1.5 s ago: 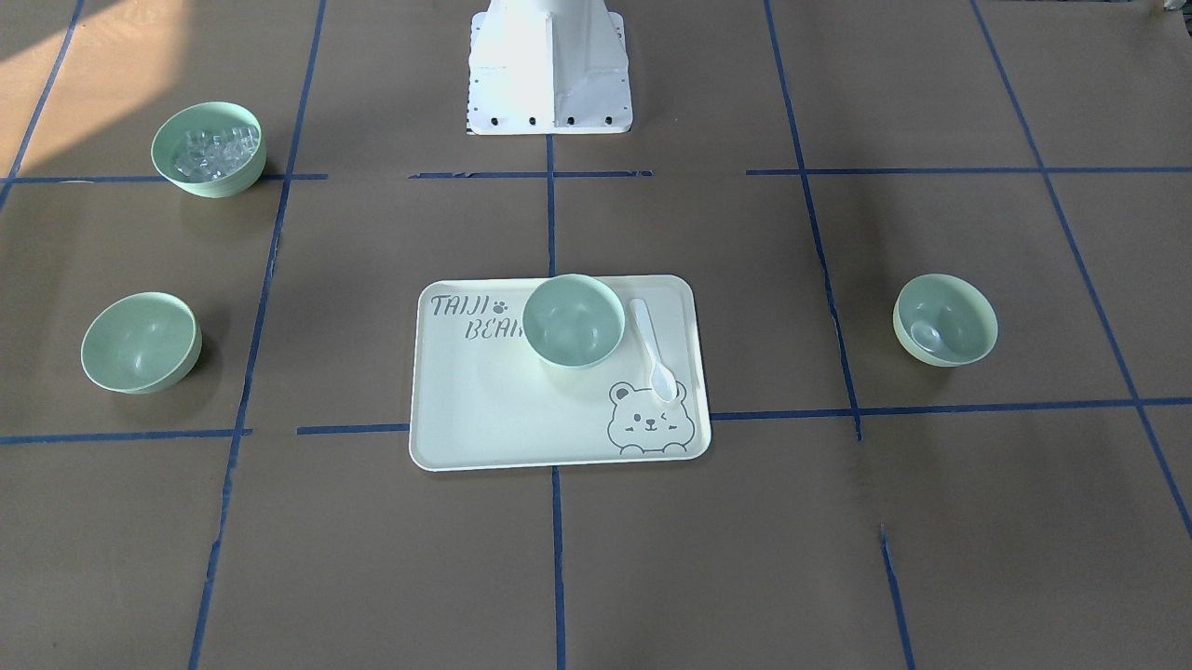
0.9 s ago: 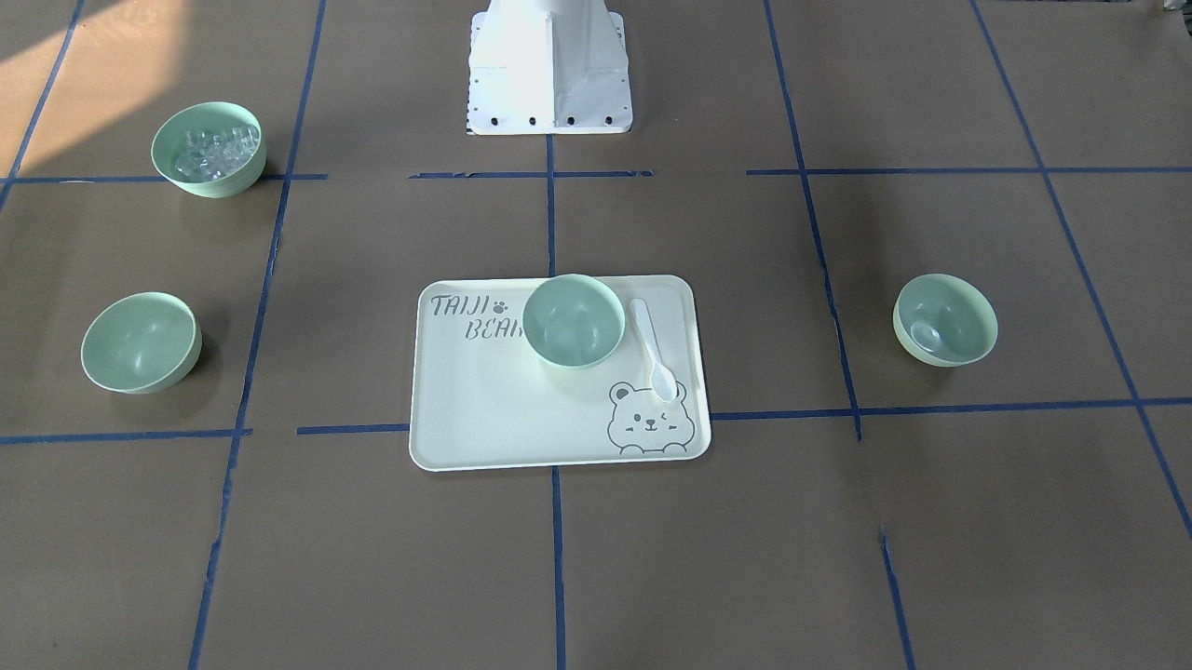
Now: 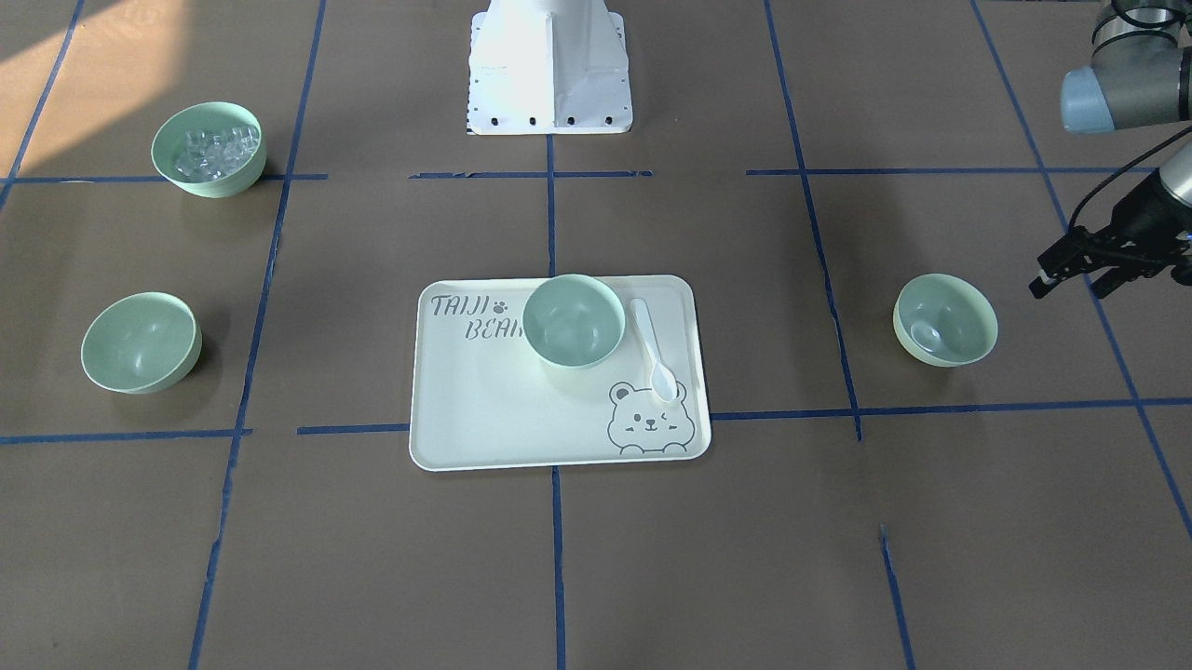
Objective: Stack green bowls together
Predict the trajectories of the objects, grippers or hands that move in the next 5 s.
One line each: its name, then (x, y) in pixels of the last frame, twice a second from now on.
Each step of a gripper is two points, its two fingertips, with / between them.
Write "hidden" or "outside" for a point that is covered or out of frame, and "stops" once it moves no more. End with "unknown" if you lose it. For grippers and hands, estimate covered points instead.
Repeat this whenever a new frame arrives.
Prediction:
empty green bowl: (944, 320) (944, 320) (944, 320) (941, 318) (929, 309) (918, 300) (886, 301) (841, 311) (796, 321) (726, 317) (653, 312)
robot's left gripper: (1092, 294)/(1035, 294) (1016, 301)/(962, 305) (1002, 306)/(953, 313) (988, 313)/(963, 317) (973, 315)/(969, 316) (955, 295)/(952, 295) (927, 298)/(924, 299) (889, 309)/(887, 310) (835, 306)/(833, 307) (761, 301)/(758, 302) (679, 297)/(676, 299)
robot's right gripper: outside outside outside outside outside outside outside (84, 346)/(17, 353) (118, 345)/(54, 351) (114, 350)/(90, 353) (110, 350)/(108, 351)

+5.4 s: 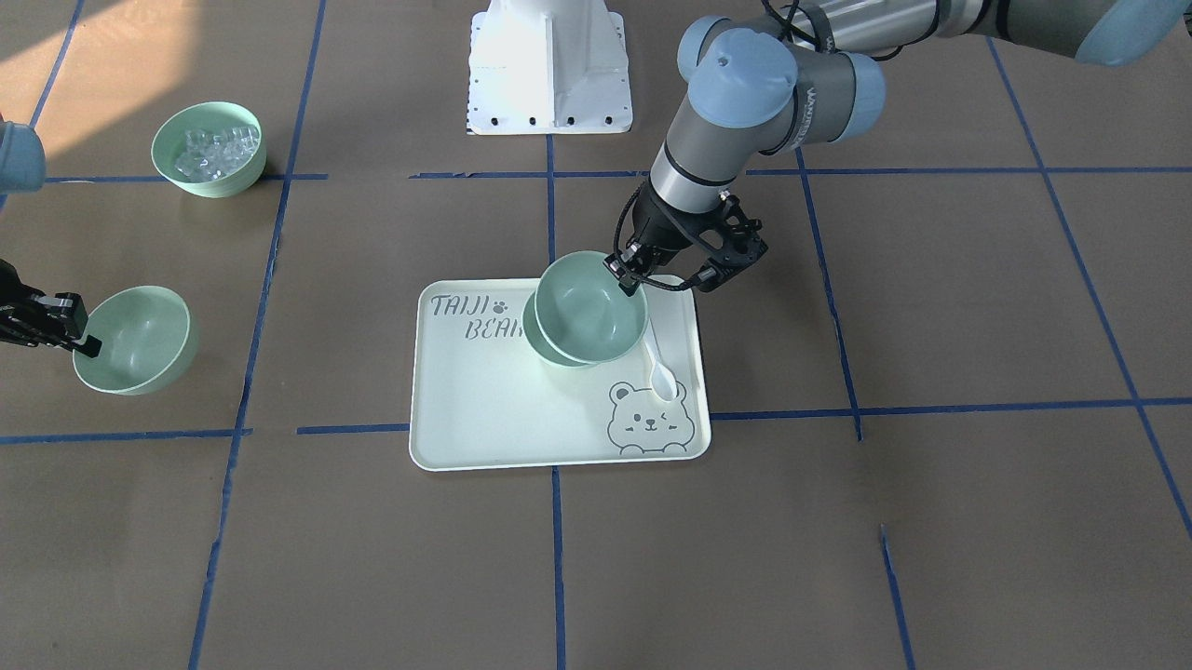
empty green bowl: (134, 341) (134, 344) (134, 347) (209, 346) (343, 343) (466, 332) (544, 316) (556, 314) (569, 312) stops
robot's left gripper: (630, 290)/(628, 291) (615, 289)/(612, 290) (621, 279)/(598, 290) (654, 274)/(598, 296) (737, 282)/(675, 302) (850, 294)/(784, 309) (960, 305)/(888, 315) (1009, 306)/(936, 315) (1012, 307)/(939, 316) (1016, 308)/(943, 317) (1074, 303)/(998, 308)
robot's right gripper: (97, 351)/(94, 351) (86, 355)/(84, 355) (90, 357)/(87, 357) (130, 367)/(127, 368) (296, 359)/(293, 359) (427, 345)/(424, 345) (503, 319)/(500, 320) (524, 304)/(521, 304) (534, 308)/(512, 310) (525, 307)/(456, 314) (379, 288)/(302, 300)

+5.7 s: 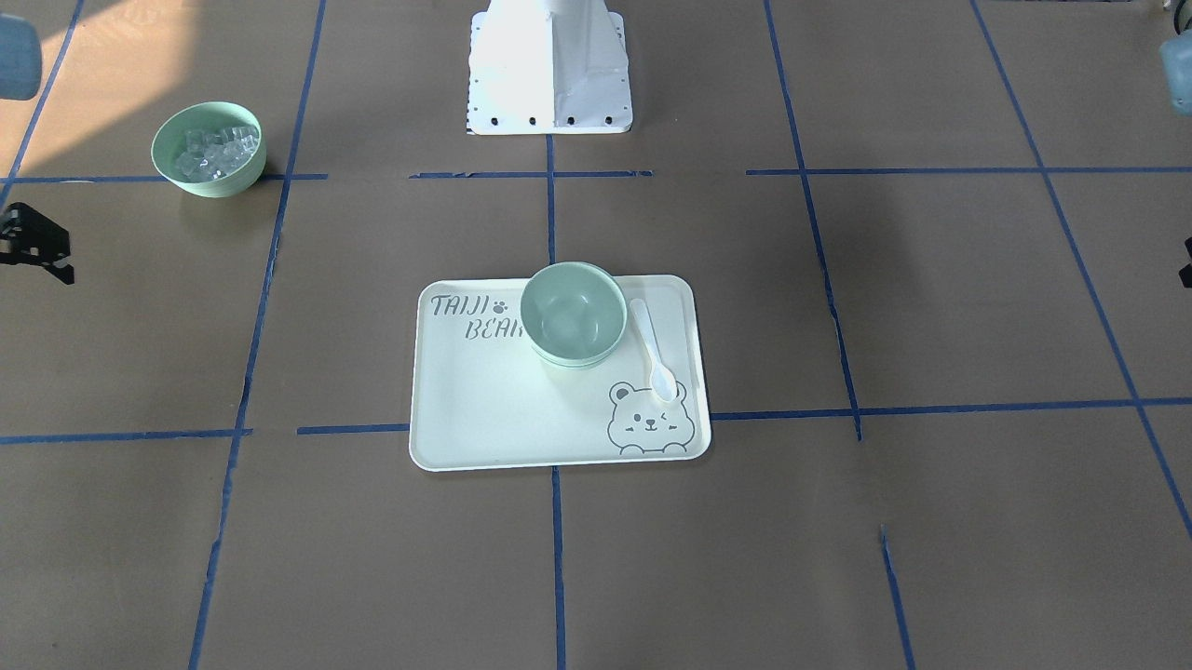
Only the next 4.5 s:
robot's left gripper: outside/(1188, 281) outside outside stops
robot's right gripper: (69, 278)/outside outside outside outside outside outside outside outside outside outside

